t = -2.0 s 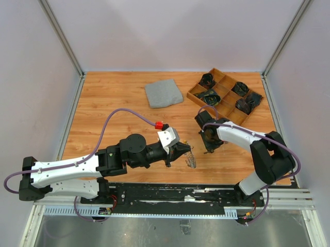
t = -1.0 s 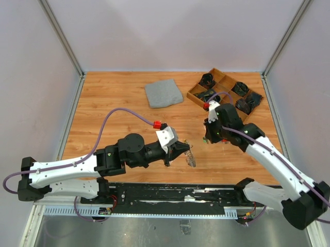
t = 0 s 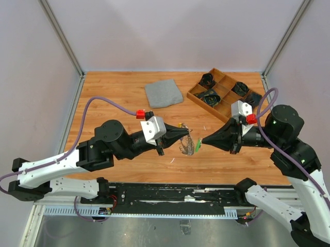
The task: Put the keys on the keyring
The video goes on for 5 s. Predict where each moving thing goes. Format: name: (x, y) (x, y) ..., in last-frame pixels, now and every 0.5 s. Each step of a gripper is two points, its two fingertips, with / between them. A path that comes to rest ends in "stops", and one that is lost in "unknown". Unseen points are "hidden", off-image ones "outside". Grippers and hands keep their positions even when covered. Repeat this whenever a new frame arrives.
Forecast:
metal keyring with wire loops: (187, 142) (194, 149) (194, 151) (193, 147) (194, 147) (194, 148) (195, 148) (195, 149) (195, 149) (194, 150) (190, 152)
key with green tag: (199, 145) (202, 150) (206, 154) (208, 158) (205, 153) (202, 150) (201, 151) (202, 151) (203, 151) (204, 150) (197, 149)
robot's left gripper: (189, 131)/(189, 131) (193, 135)/(193, 135) (194, 142)/(194, 142) (194, 141)/(194, 141) (195, 142)/(195, 142) (197, 142)/(197, 142) (198, 143)/(198, 143) (198, 143)/(198, 143) (197, 143)/(197, 143) (198, 145)/(198, 145) (195, 149)/(195, 149)
robot's right gripper: (202, 140)/(202, 140) (204, 148)/(204, 147) (210, 153)/(210, 153) (213, 157)/(213, 157) (209, 151)/(209, 151) (205, 147)/(205, 146) (204, 145)/(204, 145) (204, 144)/(204, 143) (204, 143)/(204, 143) (203, 143)/(203, 142) (206, 148)/(206, 140)

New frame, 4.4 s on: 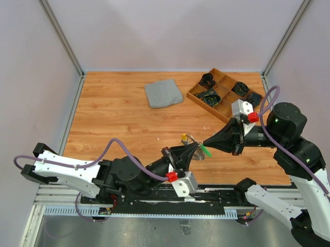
metal keyring with wire loops: (195, 149) (191, 152) (186, 155) (185, 157) (186, 158) (185, 158) (187, 160) (190, 163) (194, 167) stops
key with green tag: (205, 150) (198, 149) (191, 149) (186, 149) (187, 151) (187, 153) (190, 155) (195, 158) (200, 161) stops
robot's left gripper: (198, 145)/(198, 145) (196, 149)/(196, 149) (187, 146)/(187, 146) (183, 146)/(183, 146) (184, 149)/(184, 149) (184, 150)/(184, 150) (184, 149)/(184, 149) (180, 140)/(184, 149) (188, 147)/(193, 157) (193, 155)/(196, 164) (196, 160)/(196, 162)
robot's right gripper: (203, 143)/(203, 142) (205, 148)/(205, 140) (209, 148)/(209, 136) (200, 144)/(198, 131) (194, 150)/(191, 139) (186, 149)/(185, 144) (186, 148)/(186, 148) (195, 147)/(195, 147) (199, 158)/(199, 158) stops

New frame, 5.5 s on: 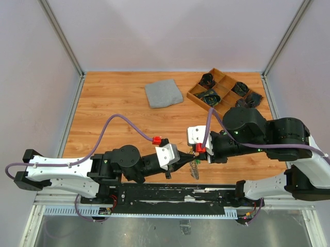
metal keyring with wire loops: (194, 166) (190, 161) (179, 146) (181, 150) (182, 152) (183, 152) (183, 152) (183, 152) (183, 152) (183, 152) (185, 154)
key with green tag: (197, 161) (192, 154) (181, 139) (183, 142) (184, 144) (185, 144) (185, 145) (185, 145) (186, 146) (186, 148) (189, 150)
robot's left gripper: (195, 157)/(195, 157) (190, 151)/(190, 151) (178, 138)/(178, 138) (181, 141)/(181, 141) (181, 142)/(181, 142) stops
robot's right gripper: (195, 158)/(195, 153) (201, 134)/(205, 125) (192, 128)/(195, 122) (188, 136)/(188, 132) (188, 139)/(188, 134) (186, 139)/(186, 137) (186, 141)/(186, 139) (186, 140)/(186, 140) (187, 141)/(187, 141) (186, 142)/(186, 141) (194, 143)/(194, 137)

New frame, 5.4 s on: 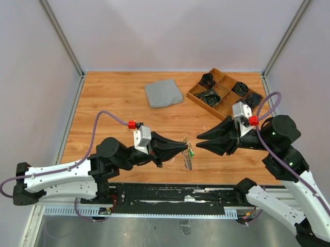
metal keyring with wire loops: (187, 155) (189, 157) (190, 158) (194, 161) (198, 164) (201, 168) (200, 166) (199, 162) (198, 163) (199, 162) (196, 160)
key with green tag: (191, 152) (193, 155) (195, 156) (198, 159) (202, 162) (206, 165) (204, 162) (203, 160) (201, 160) (201, 160) (199, 156)
robot's left gripper: (188, 146)/(188, 146) (190, 147)/(190, 147) (192, 148)/(192, 148) (192, 148)/(192, 148) (187, 141)/(189, 148) (192, 144)/(195, 154) (195, 150)/(196, 158) (197, 150)/(198, 158) (198, 151)/(199, 156) (200, 154)/(200, 154) (199, 151)/(199, 151)
robot's right gripper: (196, 144)/(196, 137) (195, 148)/(194, 142) (193, 148)/(193, 143) (193, 148)/(193, 147) (201, 151)/(201, 151) (204, 159)/(204, 159) (203, 155)/(203, 154) (202, 154)/(202, 154) (200, 155)/(200, 155) (201, 155)/(201, 155) (202, 150)/(203, 144)

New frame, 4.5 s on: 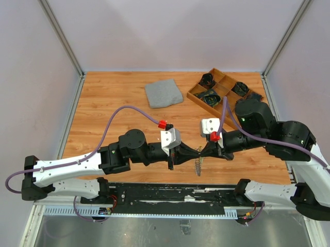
metal keyring with wire loops: (199, 162) (196, 160) (192, 157) (184, 150) (184, 149) (183, 149) (183, 149) (183, 149) (182, 149) (185, 153) (188, 157)
key with green tag: (201, 160) (199, 156) (194, 150) (187, 144) (186, 144) (186, 144) (186, 144) (187, 146) (188, 148) (190, 152) (192, 156)
robot's left gripper: (200, 154)/(200, 154) (199, 152)/(199, 152) (189, 145)/(189, 145) (183, 140)/(183, 140) (183, 139)/(183, 139) (183, 139)/(183, 139) (183, 139)/(183, 139) (183, 139)/(183, 139) (183, 139)/(183, 139) (184, 141)/(184, 141) (189, 148)/(189, 148)
robot's right gripper: (201, 155)/(201, 155) (202, 150)/(203, 144) (201, 141)/(205, 134) (191, 137)/(194, 134) (189, 137)/(190, 135) (188, 138)/(189, 137) (188, 138)/(188, 138) (188, 139)/(188, 139) (186, 140)/(187, 139) (197, 142)/(198, 138) (194, 148)/(194, 145)

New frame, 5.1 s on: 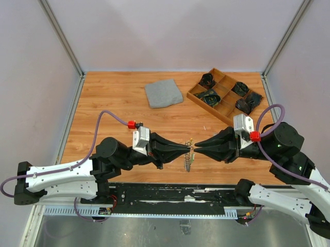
metal keyring with wire loops: (188, 157) (188, 157) (188, 157) (187, 157) (189, 158) (194, 162) (198, 164) (199, 164) (198, 165) (198, 164) (198, 161)
key with green tag: (192, 156) (193, 157) (193, 157) (192, 156) (192, 155) (198, 156) (202, 159) (203, 160) (203, 160) (203, 160) (202, 157)
robot's left gripper: (190, 148)/(190, 148) (190, 149)/(190, 149) (190, 149)/(190, 149) (189, 148)/(189, 148) (188, 146)/(189, 151) (191, 142)/(193, 150) (196, 147)/(199, 156) (200, 150)/(202, 158) (201, 153)/(202, 157) (202, 156)/(202, 156) (199, 151)/(199, 151)
robot's right gripper: (194, 148)/(194, 145) (192, 149)/(192, 145) (191, 149)/(191, 146) (190, 148)/(190, 148) (192, 149)/(192, 149) (199, 153)/(199, 153) (204, 155)/(204, 155) (204, 156)/(204, 156) (204, 156)/(204, 156) (204, 156)/(204, 156) (205, 155)/(206, 145)

